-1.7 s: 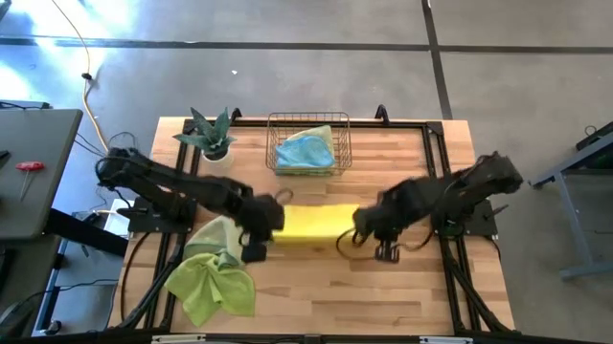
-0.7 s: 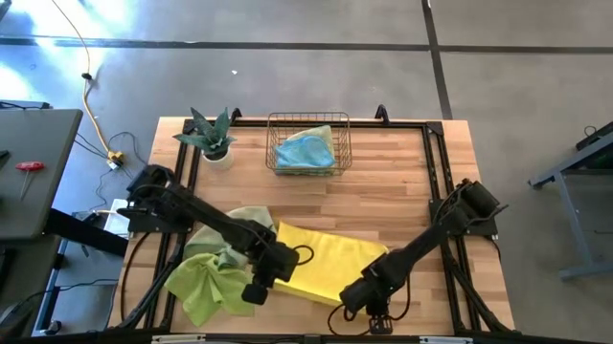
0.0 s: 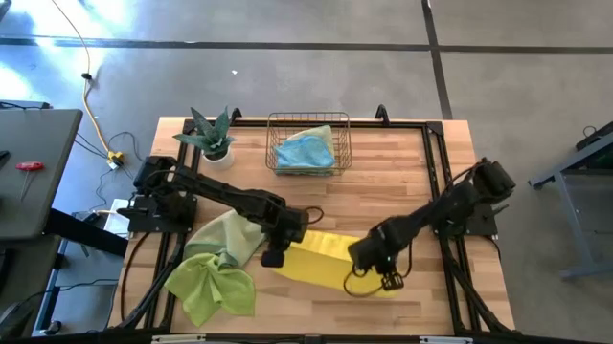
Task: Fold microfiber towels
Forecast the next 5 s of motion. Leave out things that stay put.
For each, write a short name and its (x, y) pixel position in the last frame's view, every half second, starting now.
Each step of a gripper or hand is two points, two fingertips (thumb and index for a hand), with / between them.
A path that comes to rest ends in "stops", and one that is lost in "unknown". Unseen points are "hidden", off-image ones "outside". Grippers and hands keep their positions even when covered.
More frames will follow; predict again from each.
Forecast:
yellow towel: (330, 263) (332, 258) (332, 256) (327, 251) stops
robot's left gripper: (284, 251)/(284, 251) (286, 239)/(286, 239) (285, 236)/(285, 236) (281, 220)/(281, 228) (290, 218)/(289, 228) (292, 239)/(287, 249) (304, 237)/(302, 247) (317, 236)/(316, 246) (316, 239)/(315, 249) (316, 241)/(316, 250) (325, 242)/(324, 252)
robot's right gripper: (382, 274)/(382, 274) (376, 250)/(376, 250) (374, 247)/(374, 243) (380, 243)/(382, 233) (372, 251)/(379, 244) (371, 272)/(379, 271) (377, 262)/(385, 262) (373, 270)/(381, 272) (360, 285)/(367, 287) (360, 269)/(368, 270) (370, 256)/(378, 256)

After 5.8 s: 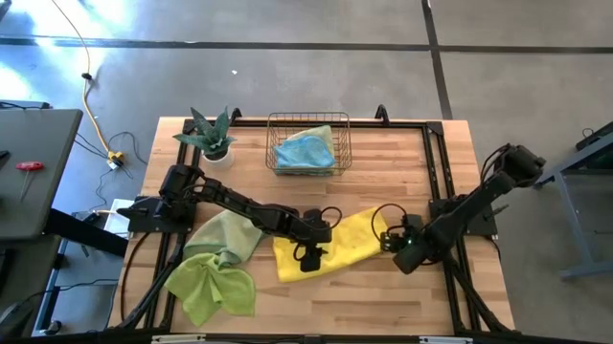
yellow towel: (330, 245) (330, 245) (330, 245) (331, 244) (329, 245) (314, 250) (306, 252) (305, 253) stops
robot's left gripper: (327, 242)/(327, 252) (327, 242)/(327, 252) (327, 241)/(327, 251) (324, 241)/(325, 251) (320, 246)/(322, 257) (300, 244)/(301, 256) (290, 246)/(291, 259) (288, 246)/(290, 258) (287, 246)/(289, 258) (273, 249)/(276, 261) (264, 253)/(268, 262)
robot's right gripper: (392, 246)/(402, 247) (387, 239)/(396, 241) (387, 240)/(390, 241) (391, 239)/(391, 239) (374, 233)/(374, 233) (324, 245)/(324, 245) (296, 258)/(296, 258) (289, 269)/(289, 269) (284, 281)/(289, 276) (305, 271)/(311, 261) (340, 235)/(347, 225)

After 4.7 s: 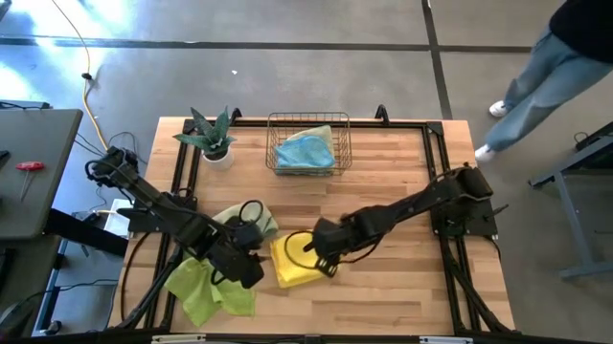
yellow towel: (304, 258) (304, 258) (304, 258) (309, 256) (315, 247) (318, 244) (319, 243) (319, 243) (320, 244) (323, 242) (344, 235)
robot's left gripper: (261, 248)/(265, 259) (276, 251)/(279, 260) (288, 253)/(290, 262) (293, 253)/(295, 262) (300, 243)/(303, 251) (302, 237)/(305, 245) (302, 237)/(306, 245) (303, 237)/(306, 245) (309, 238)/(312, 245) (315, 238)/(316, 247) (323, 228)/(322, 240)
robot's right gripper: (321, 256)/(327, 246) (345, 234)/(352, 224) (335, 252)/(343, 245) (332, 255)/(338, 250) (341, 237)/(347, 233) (345, 233)/(352, 231) (337, 232)/(346, 231) (335, 232)/(339, 231) (336, 233)/(336, 233) (326, 226)/(326, 226) (346, 225)/(346, 225)

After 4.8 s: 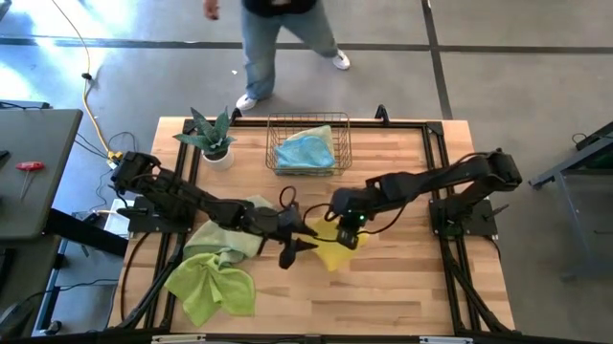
yellow towel: (337, 239) (353, 229) (351, 220) (349, 211) (364, 174) (348, 130) (313, 125) (302, 137) (307, 141) stops
small black device: (216, 10) (167, 12) (94, 106) (21, 199) (23, 207) stops
hand on the left: (217, 13)/(214, 19) (171, 10)/(168, 16) (99, 99)/(90, 107) (26, 188)/(11, 198) (35, 173)/(11, 183) outside (229, 5)/(236, 8) outside outside outside outside
hand on the right: outside (199, 43)/(202, 51) (109, 123)/(107, 133) (18, 204)/(11, 216) (76, 159)/(74, 168) (130, 60)/(131, 68) (117, 11)/(114, 22) outside outside outside outside
robot's left gripper: (317, 237)/(317, 247) (331, 205)/(331, 219) (339, 199)/(335, 220) (335, 210)/(331, 228) (320, 170)/(324, 187) (301, 162)/(309, 176) (282, 154)/(290, 170) (261, 143)/(269, 159) (262, 146)/(270, 161) (260, 183)/(269, 196) (239, 235)/(241, 252)
robot's right gripper: (337, 227)/(337, 227) (353, 223)/(353, 223) (351, 220)/(351, 220) (349, 205)/(349, 205) (370, 166)/(370, 166) (351, 120)/(351, 120) (305, 102)/(305, 102) (310, 131)/(310, 131) (319, 136)/(324, 134) (339, 126)/(346, 117) (366, 148)/(372, 138)

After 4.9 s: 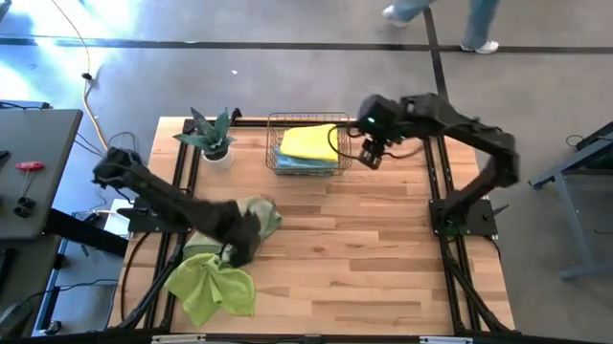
pale green towel: (232, 232) (232, 232) (240, 231) (275, 235) (312, 237) (322, 217) (328, 201) (336, 202) (337, 206) (335, 200) (330, 202)
lime green towel: (211, 288) (211, 288) (213, 288) (230, 290) (248, 292) stops
robot's left gripper: (241, 226)/(247, 243) (239, 231)/(241, 248) (240, 232)/(240, 233) (266, 240)/(266, 240) (309, 208)/(309, 208) (331, 204)/(331, 204) (336, 197)/(336, 197) (340, 185)/(340, 185) (344, 190)/(344, 190) (344, 191)/(344, 191) (342, 196)/(342, 196)
robot's right gripper: (363, 144)/(369, 134) (365, 167)/(371, 159) (359, 185)/(366, 178) (339, 209)/(343, 200) (348, 224)/(351, 211) (338, 219)/(342, 205) (332, 212)/(340, 200) (331, 212)/(339, 200) (332, 201)/(341, 190) (331, 198)/(340, 187) (335, 195)/(338, 192)

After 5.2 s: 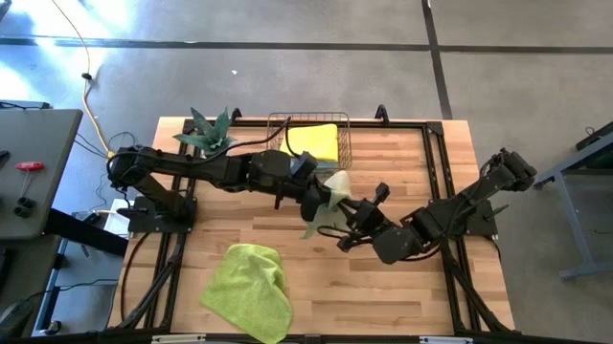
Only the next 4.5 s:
pale green towel: (328, 204) (323, 213) (324, 203) (324, 194) (323, 200) (319, 216) (317, 218) (315, 219) (321, 228) (329, 239)
robot's left gripper: (341, 197)/(341, 197) (335, 195)/(335, 195) (336, 183)/(336, 183) (337, 183)/(337, 183) (333, 187)/(333, 187) (331, 189)/(331, 189) (328, 197)/(328, 197) (327, 201)/(327, 201) (324, 214)/(325, 217) (338, 207)/(339, 218)
robot's right gripper: (335, 198)/(336, 197) (357, 206)/(358, 204) (335, 216)/(342, 201) (326, 198)/(338, 184) (328, 192)/(342, 179) (326, 196)/(338, 183) (328, 196)/(335, 187) (328, 201)/(331, 196) (334, 208)/(334, 208) (351, 211)/(351, 211)

